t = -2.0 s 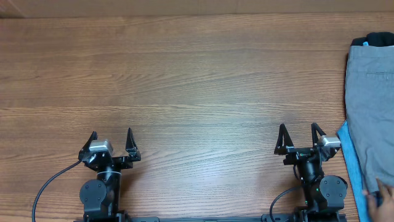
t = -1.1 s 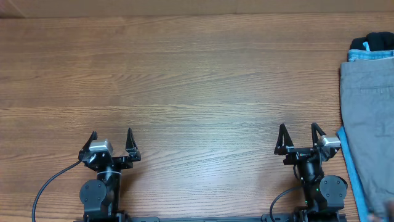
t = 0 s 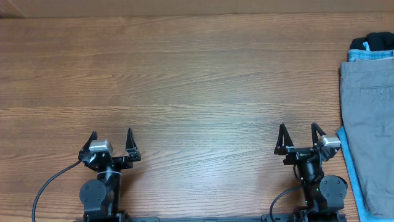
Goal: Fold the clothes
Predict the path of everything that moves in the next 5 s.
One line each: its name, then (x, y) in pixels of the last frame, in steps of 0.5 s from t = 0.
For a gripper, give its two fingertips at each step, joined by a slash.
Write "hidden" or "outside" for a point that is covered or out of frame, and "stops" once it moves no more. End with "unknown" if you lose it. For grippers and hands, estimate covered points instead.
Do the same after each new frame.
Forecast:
robot's right gripper: (282, 125)/(313, 124) (282, 125)/(313, 124) (277, 126)/(307, 118) (301, 119)/(335, 113) (325, 46)/(367, 54) (331, 61)/(369, 68) (330, 57)/(367, 65) (330, 68)/(360, 75) (336, 72)/(358, 77) (333, 77)/(353, 80) (347, 78)/(354, 80)

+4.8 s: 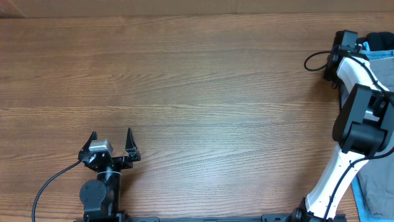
grey shorts: (377, 133) (377, 133) (378, 126) (358, 116) (347, 112) (283, 102) (220, 93) stops
robot's left gripper: (97, 133)/(129, 129) (97, 133)/(129, 129) (97, 133)/(129, 129) (97, 133)/(129, 129) (97, 133)/(129, 129) (97, 133)/(129, 129) (97, 133)/(129, 129) (97, 133)/(129, 129) (95, 130)/(128, 127) (100, 112)/(135, 116) (117, 71)/(146, 75)
robot's right gripper: (341, 77)/(353, 79) (352, 80)/(352, 80) (363, 58)/(363, 58) (325, 34)/(325, 34) (316, 35)/(316, 35) (183, 49)/(183, 49) (142, 64)/(169, 59) (252, 38)/(282, 47) (286, 40)/(314, 54) (285, 43)/(314, 57) (280, 50)/(308, 64)

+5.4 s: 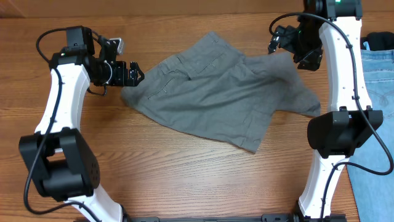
grey shorts: (220, 93) (220, 93) (220, 93) (220, 93) (220, 93) (222, 93) (220, 87) (218, 83) (219, 82) (217, 80) (212, 78)
robot's left gripper: (119, 77)/(143, 76) (119, 91)/(143, 87) (116, 86)/(141, 83) (117, 86)/(142, 83) (117, 86)/(142, 83) (127, 88)/(132, 87) (133, 84)/(133, 84) (109, 67)/(138, 64) (134, 108)/(160, 104) (147, 111)/(147, 111) (129, 60)/(129, 60)
robot's right gripper: (270, 54)/(298, 67) (275, 74)/(306, 87) (272, 107)/(302, 120) (243, 133)/(269, 144) (241, 149)/(262, 161) (253, 152)/(254, 152) (269, 115)/(269, 115) (277, 98)/(278, 99) (279, 100)/(279, 100) (278, 93)/(279, 94) (291, 61)/(292, 61)

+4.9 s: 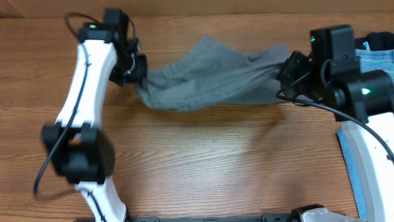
grey shorts: (215, 78) (198, 82) (187, 81) (202, 76) (204, 102) (197, 95) (191, 88) (187, 83) stops
robot's left gripper: (139, 77)/(139, 77) (95, 63)/(95, 63) (77, 38)/(77, 38) (96, 52)/(96, 52) (84, 34)/(84, 34) (92, 29)/(101, 27) (69, 44)/(101, 37) (102, 76)/(130, 68) (98, 89)/(126, 82) (95, 104)/(123, 96) (98, 109)/(124, 102)
robot's right gripper: (286, 69)/(286, 69) (306, 49)/(307, 50) (313, 18)/(313, 19) (339, 38)/(340, 38) (352, 13)/(352, 14) (253, 7)/(260, 12) (247, 20)/(274, 34) (248, 59)/(277, 73) (206, 121)/(234, 124) (196, 150)/(224, 149) (200, 159)/(227, 157)

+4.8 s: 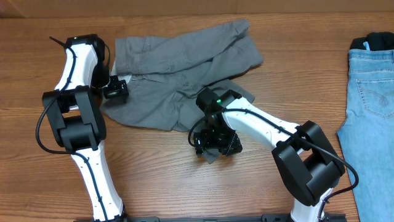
grey shorts: (187, 83) (187, 83) (187, 83) (185, 84) (187, 79) (190, 71) (169, 83) (168, 61) (173, 40) (176, 64) (182, 86)
robot's left gripper: (98, 109)/(125, 102) (98, 109)/(125, 102) (99, 108)/(124, 102) (111, 114)/(111, 114) (108, 115)/(108, 115) (98, 77)/(98, 77) (53, 68)/(53, 68) (79, 18)/(79, 17) outside (95, 67)/(95, 67) (117, 114)/(117, 114)
robot's right gripper: (200, 157)/(227, 155) (199, 162)/(223, 157) (210, 158)/(218, 156) (225, 153)/(225, 153) (251, 126)/(251, 126) (270, 74)/(270, 74) (309, 31)/(309, 31) outside outside (269, 65)/(269, 65) (273, 106)/(273, 106)

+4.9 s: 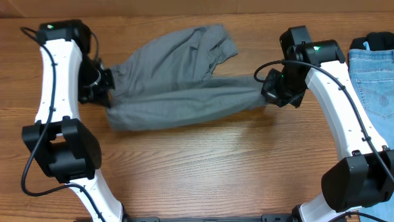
grey shorts: (180, 83) (189, 95) (197, 104) (197, 104) (197, 104) (197, 104) (197, 104) (199, 103) (203, 101) stops
robot's left gripper: (110, 106)/(110, 106) (134, 140)/(134, 140) (121, 147)/(151, 140) (100, 102)/(128, 90) (96, 98)/(123, 85) (104, 109)/(129, 96) (105, 106)/(130, 93) (105, 105)/(130, 93) (105, 98)/(129, 86) (114, 81)/(135, 70) (116, 78)/(135, 69)
robot's right gripper: (270, 101)/(270, 101) (282, 125)/(282, 125) (275, 94)/(302, 111) (242, 18)/(267, 29) (195, 40)/(219, 44) (200, 40)/(222, 44) (206, 43)/(218, 46) (223, 53)/(223, 53) (250, 65)/(257, 67) (247, 81)/(261, 85) (250, 64)/(278, 74)

